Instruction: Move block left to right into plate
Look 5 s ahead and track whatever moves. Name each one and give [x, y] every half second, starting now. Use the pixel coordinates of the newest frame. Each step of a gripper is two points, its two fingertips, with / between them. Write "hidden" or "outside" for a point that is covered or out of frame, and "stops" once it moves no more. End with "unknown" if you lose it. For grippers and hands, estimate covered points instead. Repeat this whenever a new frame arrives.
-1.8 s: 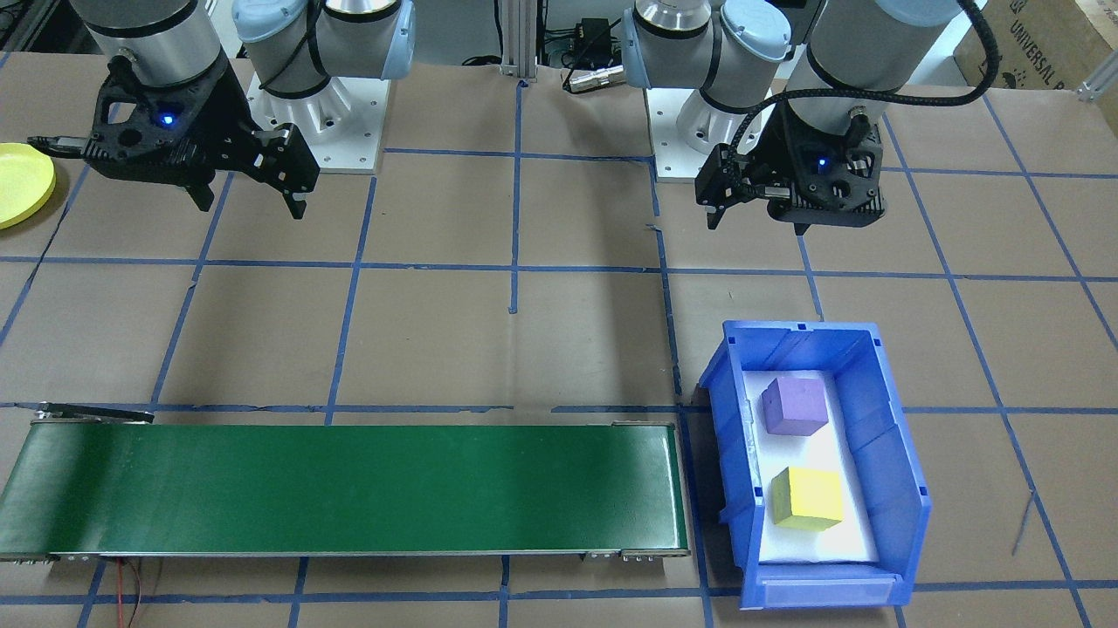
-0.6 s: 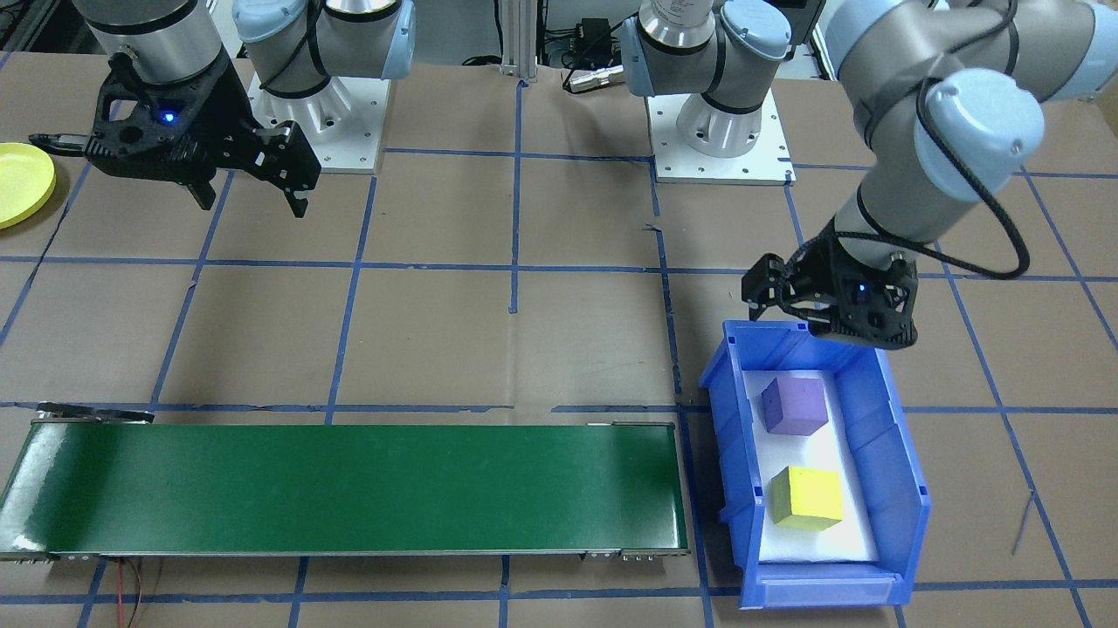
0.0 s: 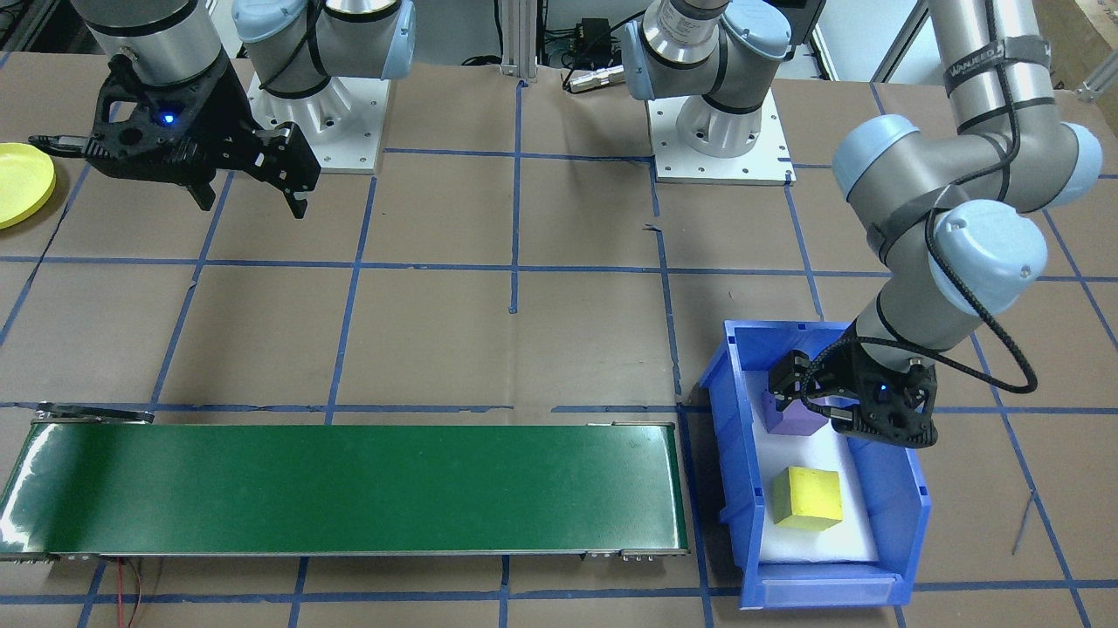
purple block: [795, 405] [795, 405] [796, 405] [812, 415] [745, 411] [674, 407] [625, 413] [598, 431] [569, 440] [539, 441] [510, 441]
left gripper: [206, 209]/[300, 216] [206, 209]/[300, 217] [206, 209]/[300, 218] [206, 209]/[300, 218] [206, 209]/[300, 218] [206, 209]/[300, 218] [206, 209]/[300, 218] [206, 209]/[300, 218] [191, 215]/[285, 222] [162, 225]/[258, 231] [134, 235]/[230, 239]
right gripper: [779, 413]/[845, 429] [770, 411]/[835, 427] [763, 408]/[826, 425] [787, 408]/[843, 421] [720, 403]/[778, 413] [650, 397]/[710, 405] [605, 399]/[667, 408] [586, 410]/[650, 423] [618, 433]/[684, 445] [692, 466]/[760, 474] [766, 499]/[836, 503]

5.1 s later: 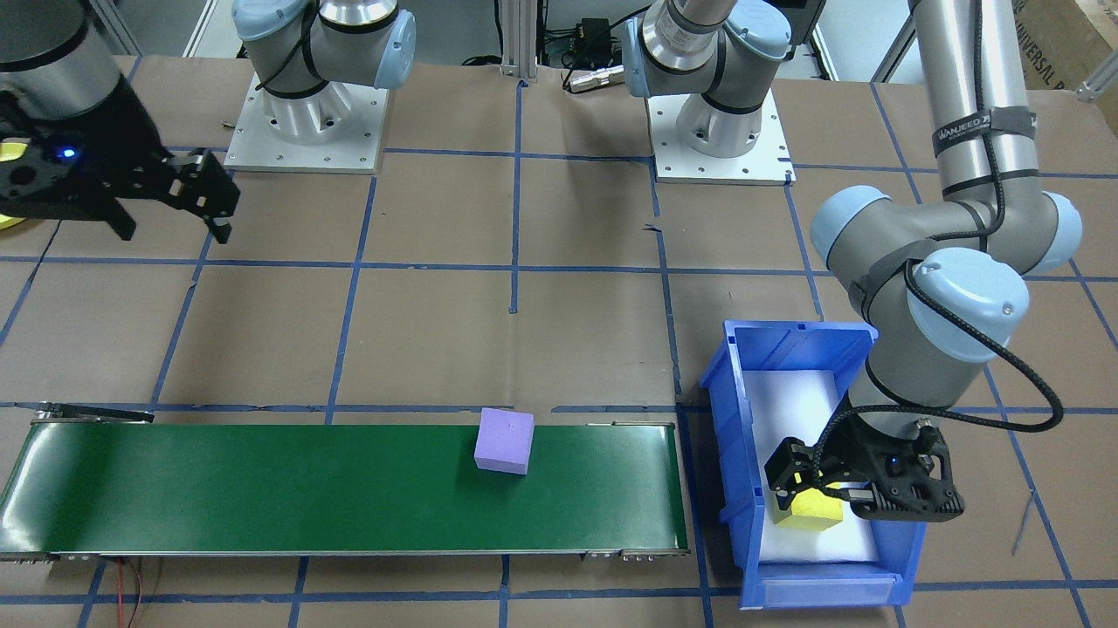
purple block: [503, 441] [477, 441] [451, 441] [425, 441] [398, 441] [373, 441] [350, 441] [315, 441] [286, 442] [258, 443] [230, 443]
yellow block: [807, 497] [807, 497] [807, 497] [808, 493] [811, 485] [772, 464] [655, 430] [602, 469] [574, 479] [551, 483] [524, 484]
left gripper: [128, 237]/[224, 241] [85, 309]/[156, 307] [42, 380]/[89, 373] [46, 423]/[83, 409] [94, 439]/[135, 418] [122, 454]/[166, 428] [113, 465]/[157, 439] [137, 463]/[181, 442] [159, 459]/[208, 440] [179, 454]/[236, 437] [197, 451]/[254, 434]
right gripper: [783, 506]/[852, 509] [782, 502]/[850, 507] [781, 499]/[848, 504] [783, 490]/[849, 493] [787, 476]/[853, 476] [750, 447]/[818, 448] [636, 404]/[704, 416] [581, 446]/[642, 462] [604, 389]/[679, 402] [643, 309]/[737, 319] [661, 269]/[758, 272]

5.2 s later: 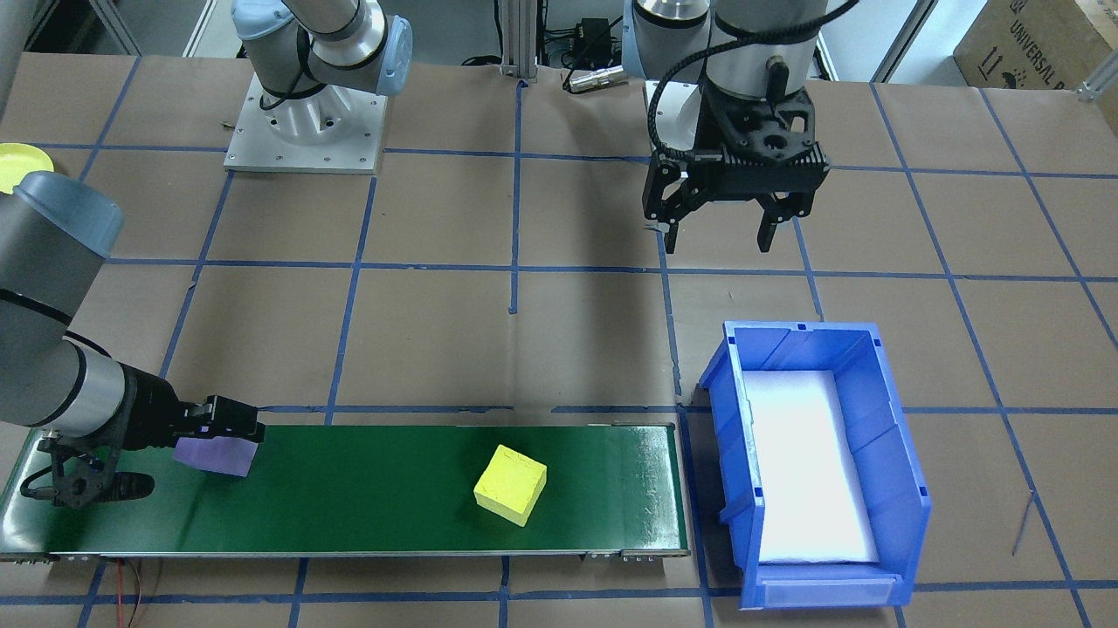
purple block: [217, 443] [138, 425] [60, 406] [0, 392] hidden hidden hidden hidden hidden hidden hidden
yellow block: [510, 485] [480, 485] [451, 485] [421, 485] [391, 485] [363, 485] [337, 485] [307, 485] [277, 485] [246, 485] [222, 485]
left gripper: [206, 450]/[262, 433] outside outside outside outside outside outside outside outside [93, 455]/[154, 448] [116, 466]/[175, 466]
right gripper: [669, 251]/[765, 251] [681, 248]/[778, 249] [693, 245]/[792, 247] [704, 245]/[803, 249] [716, 257]/[812, 259] [743, 265]/[839, 263] [773, 273]/[868, 267] [782, 290]/[872, 284] [789, 308]/[874, 303] [796, 326]/[877, 322] [798, 334]/[878, 333]

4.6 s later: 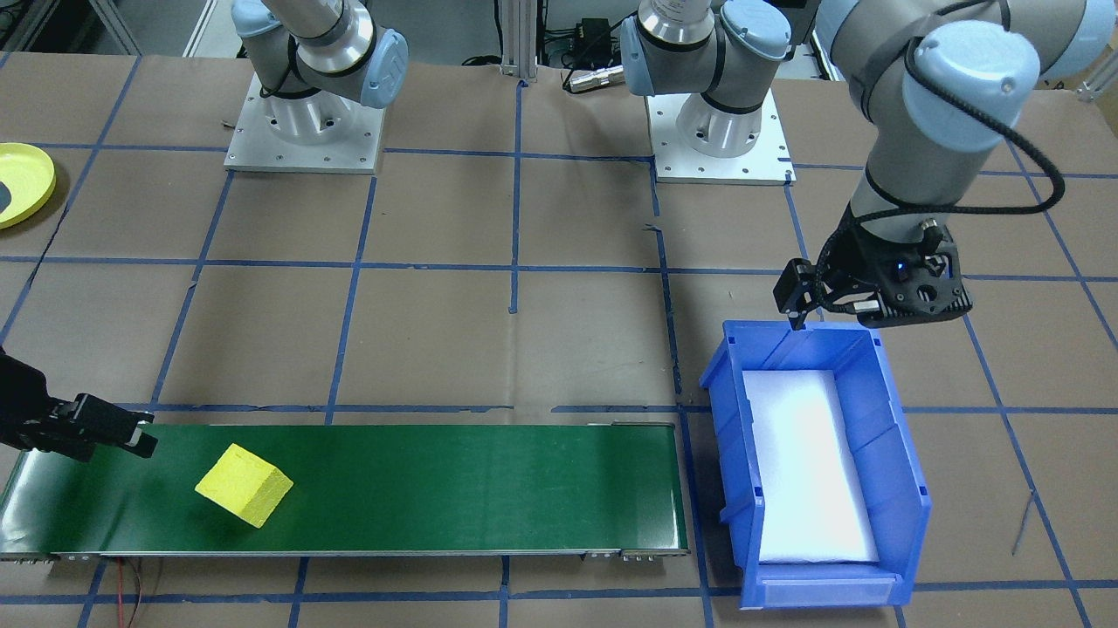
yellow block: [243, 485] [220, 485] [196, 485] [178, 485] [163, 484] [148, 483] hidden hidden hidden hidden hidden
left gripper: [93, 455]/[154, 448] [119, 468]/[178, 468] [145, 481]/[201, 488] [152, 484]/[208, 493] [142, 479]/[199, 483] [133, 475]/[190, 475] outside outside outside outside outside
right gripper: [797, 328]/[877, 324] [798, 335]/[878, 334] [799, 342]/[878, 343] [790, 326]/[871, 327] [770, 288]/[855, 288] [750, 251]/[840, 249] [724, 244]/[813, 246] [697, 237]/[786, 242] [685, 234]/[774, 241] stops

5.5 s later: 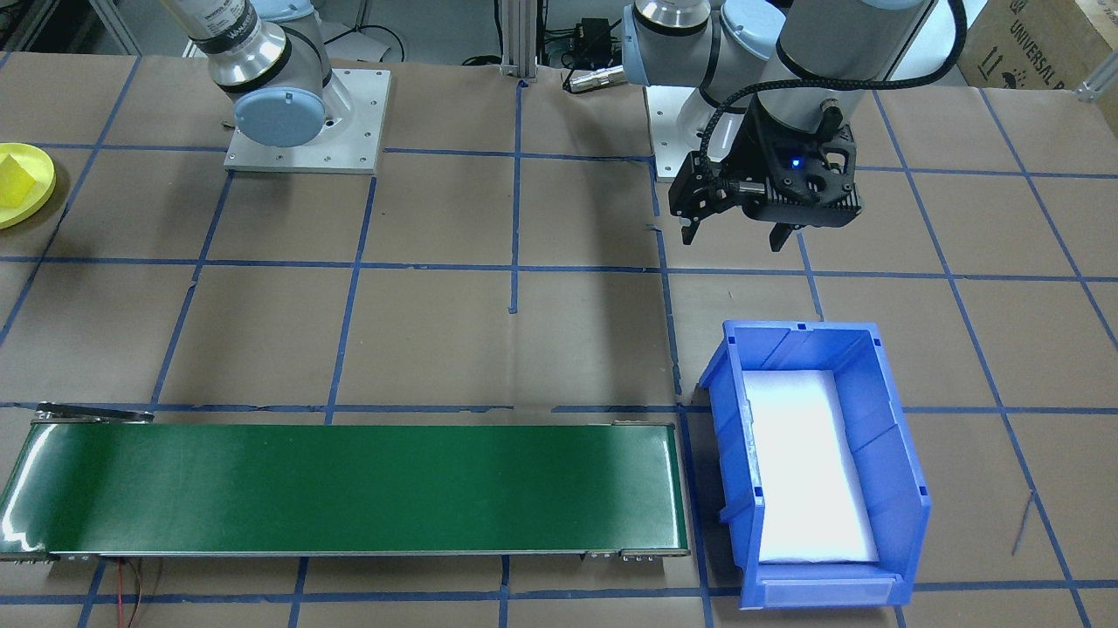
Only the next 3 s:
left gripper: outside outside outside [26, 211]/[85, 225] [133, 203]/[210, 220] [238, 196]/[330, 215] [239, 203]/[333, 219]

